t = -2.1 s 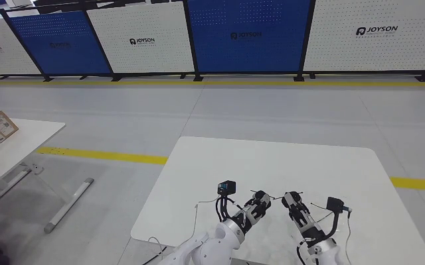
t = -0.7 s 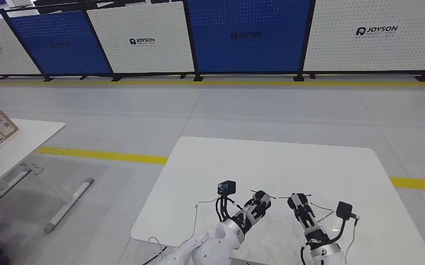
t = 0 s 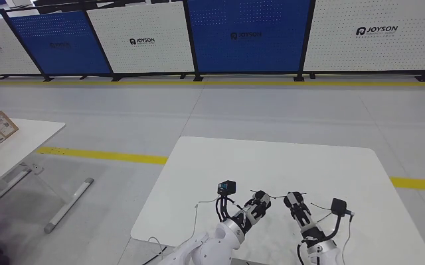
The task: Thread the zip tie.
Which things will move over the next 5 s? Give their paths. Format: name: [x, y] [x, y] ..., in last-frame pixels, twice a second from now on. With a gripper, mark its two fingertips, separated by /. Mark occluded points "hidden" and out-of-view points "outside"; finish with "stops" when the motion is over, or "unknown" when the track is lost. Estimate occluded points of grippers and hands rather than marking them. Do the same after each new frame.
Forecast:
robot's right gripper: [288, 192]/[288, 192] [291, 192]/[291, 192] [294, 193]/[294, 193] [294, 193]/[294, 193] [296, 194]/[296, 194] [293, 197]/[293, 197] [289, 196]/[289, 196] [288, 196]/[289, 196] [287, 197]/[287, 197] [285, 197]/[285, 197] [284, 197]/[284, 197]

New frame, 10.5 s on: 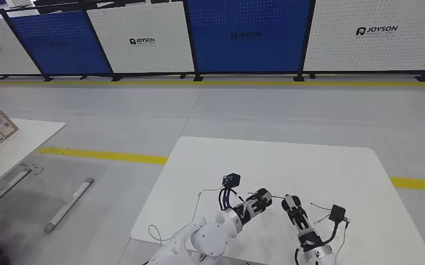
black zip tie: [261, 195] [262, 195] [262, 195] [263, 194] [267, 191] [266, 191] [265, 192] [260, 188] [258, 184] stops
black zip tie: [282, 197] [282, 198] [282, 198] [282, 197] [283, 197] [282, 197] [281, 197] [278, 193] [278, 188] [282, 184] [284, 185]
robot's left gripper: [272, 193]/[272, 193] [274, 194]/[274, 194] [274, 193]/[274, 193] [271, 192]/[275, 192] [263, 190]/[274, 188] [265, 190]/[271, 188] [270, 190]/[270, 190] [266, 187]/[266, 187] [263, 184]/[264, 184] [264, 179]/[265, 179] [266, 181]/[266, 180]
robot's right gripper: [286, 194]/[286, 197] [285, 195]/[285, 196] [285, 195]/[285, 195] [286, 195]/[286, 195] [287, 195]/[287, 195] [286, 195]/[286, 195] [285, 195]/[285, 195] [284, 195]/[288, 200] [286, 197]/[291, 204] [274, 201]/[289, 203] [268, 203]/[292, 200]

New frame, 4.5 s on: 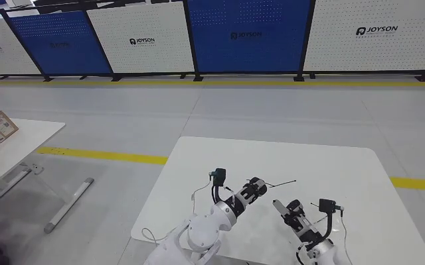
black zip tie: [260, 182] [261, 184] [261, 184] [263, 184] [265, 185] [267, 188] stops
black zip tie: [282, 184] [284, 185] [284, 184] [285, 185] [288, 187] [290, 190] stops
robot's left gripper: [264, 179]/[265, 179] [266, 181]/[266, 180] [266, 180]/[266, 180] [268, 181]/[268, 181] [270, 183]/[270, 183] [272, 186]/[272, 186] stops
robot's right gripper: [274, 201]/[289, 203] [268, 203]/[292, 200] [267, 202]/[296, 198] [270, 199]/[299, 197] [272, 195]/[284, 193] [270, 194]/[285, 191] [272, 193]/[282, 191] [277, 192]/[277, 192] [275, 193]/[275, 193] [277, 193]/[278, 193] [272, 195]/[284, 192]

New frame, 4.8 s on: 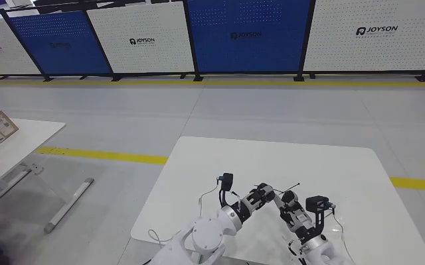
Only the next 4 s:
black zip tie: [288, 190] [289, 191] [288, 193] [286, 193] [284, 193] [279, 194] [274, 197] [272, 198] [267, 192]
robot's right gripper: [272, 195]/[285, 193] [273, 194]/[284, 192] [275, 193]/[281, 192] [277, 193]/[277, 193] [274, 194]/[275, 194] [273, 195]/[273, 195] [270, 198]/[270, 198] [270, 198]/[270, 198] [274, 195]/[286, 192]

